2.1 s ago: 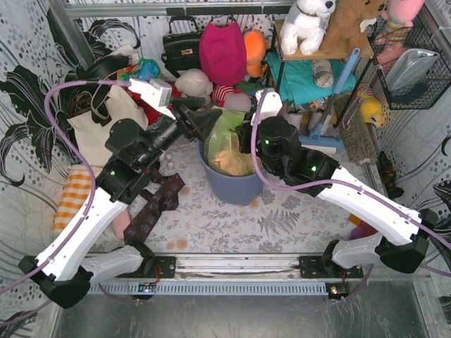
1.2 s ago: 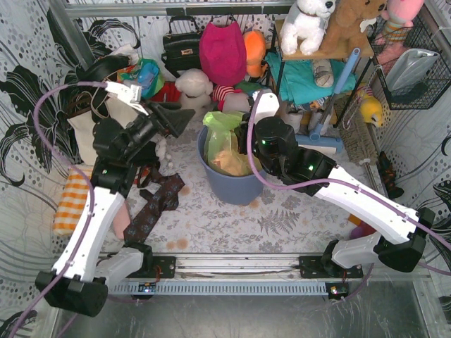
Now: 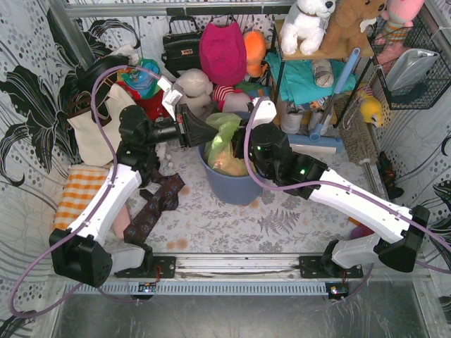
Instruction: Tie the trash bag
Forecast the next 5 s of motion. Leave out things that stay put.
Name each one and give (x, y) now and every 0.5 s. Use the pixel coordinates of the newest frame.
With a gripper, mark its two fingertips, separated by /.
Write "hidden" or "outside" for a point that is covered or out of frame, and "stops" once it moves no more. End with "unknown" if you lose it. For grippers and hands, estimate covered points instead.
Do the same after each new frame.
robot's left gripper: (223, 134)/(223, 134) (225, 141)/(225, 141) (227, 158)/(227, 158) (216, 140)/(221, 147) (206, 117)/(218, 127) (222, 130)/(222, 130) (222, 146)/(222, 146) (225, 157)/(225, 157) (221, 153)/(224, 159) (198, 136)/(207, 146) (195, 130)/(206, 138)
robot's right gripper: (231, 134)/(231, 134) (225, 135)/(225, 135) (228, 130)/(228, 130) (232, 126)/(232, 126) (231, 126)/(231, 126) (230, 127)/(230, 127) (227, 126)/(227, 126) (217, 129)/(217, 129) (207, 136)/(207, 136) (205, 140)/(205, 140) (204, 141)/(204, 141)

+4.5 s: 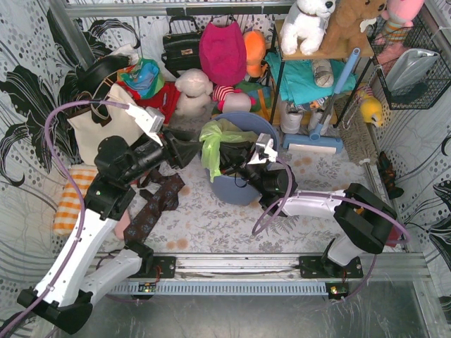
robot's left gripper: (197, 135)/(207, 145) (195, 130)/(206, 138) (207, 125)/(213, 131) (211, 132)/(214, 135) (215, 136)/(215, 136) (216, 144)/(220, 150) (189, 122)/(201, 130) (191, 135)/(203, 139) (202, 140)/(212, 147) (215, 148)/(215, 148) (222, 162)/(222, 162)
robot's right gripper: (205, 140)/(205, 140) (204, 141)/(204, 141) (204, 141)/(204, 141) (204, 141)/(204, 141) (207, 137)/(207, 137) (202, 138)/(202, 138) (199, 143)/(199, 143) (203, 140)/(203, 140) (210, 135)/(210, 135) (207, 135)/(207, 135) (202, 131)/(202, 131)

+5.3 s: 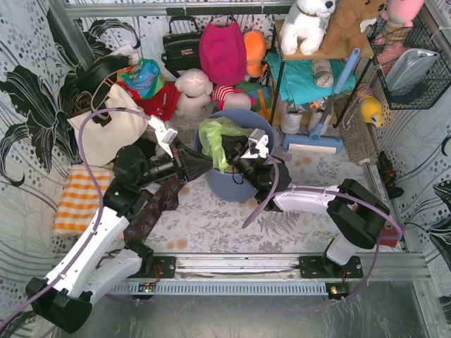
robot's left gripper: (216, 161)/(218, 165) (192, 139)/(204, 148) (200, 131)/(213, 140) (208, 137)/(208, 137) (199, 129)/(215, 141) (213, 133)/(215, 136) (213, 141)/(213, 141) (204, 140)/(213, 152) (221, 159)/(225, 168) (230, 165)/(232, 175) (216, 150)/(222, 164)
robot's right gripper: (204, 131)/(204, 131) (208, 131)/(208, 131) (209, 132)/(209, 132) (209, 132)/(209, 132) (212, 130)/(212, 130) (213, 131)/(213, 131) (216, 128)/(216, 128) (220, 125)/(220, 125) stops

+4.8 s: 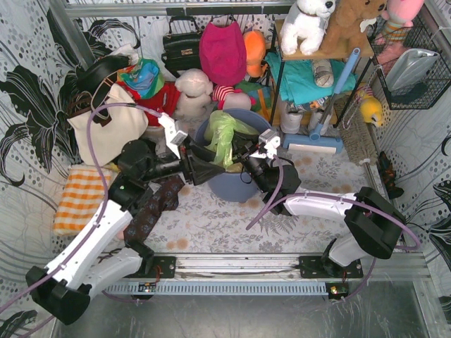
robot's left gripper: (224, 158)/(228, 171) (203, 136)/(214, 147) (207, 130)/(220, 143) (205, 122)/(220, 135) (216, 129)/(216, 129) (224, 145)/(224, 145) (228, 155)/(228, 155) (225, 155)/(225, 155) (230, 161)/(230, 161) (235, 172)/(235, 172) (234, 168)/(236, 172)
robot's right gripper: (220, 125)/(220, 125) (220, 125)/(220, 125) (220, 126)/(220, 126) (220, 126)/(220, 126) (220, 127)/(220, 127) (219, 126)/(219, 126) (218, 126)/(218, 126) (214, 137)/(214, 137) (212, 135)/(212, 135) (215, 131)/(215, 131) (216, 128)/(216, 128)

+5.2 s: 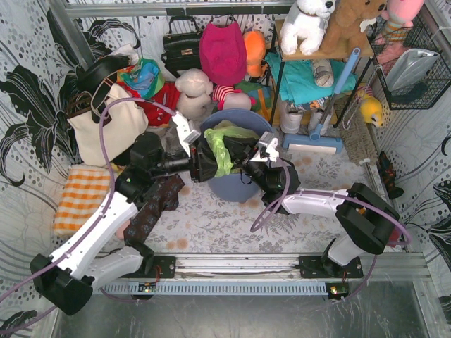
robot's left gripper: (228, 162)/(231, 171) (202, 149)/(213, 160) (203, 136)/(218, 149) (220, 151)/(220, 151) (226, 164)/(226, 164) (224, 169)/(224, 169) (209, 145)/(214, 156) (198, 104)/(206, 107) (201, 115)/(205, 116) (206, 121)/(210, 121) (208, 124)/(211, 124)

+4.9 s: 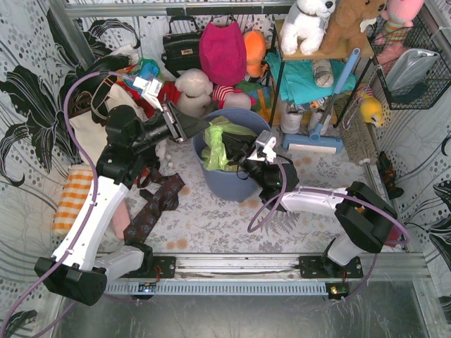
robot's left gripper: (208, 123)/(211, 124) (208, 123)/(208, 123) (208, 122)/(208, 122) (208, 122)/(208, 122) (208, 121)/(208, 121) (208, 121)/(208, 121) (206, 119)/(206, 119) (202, 101)/(202, 101) (214, 90)/(214, 90) (234, 83)/(234, 83) (231, 85)/(231, 85)
robot's right gripper: (210, 128)/(210, 128) (210, 128)/(210, 128) (225, 134)/(226, 132) (225, 136)/(231, 129) (218, 152)/(226, 148) (218, 154)/(219, 153) (228, 151)/(228, 151) (250, 142)/(250, 142) (237, 162)/(237, 162) (222, 181)/(222, 181) (221, 193)/(221, 193)

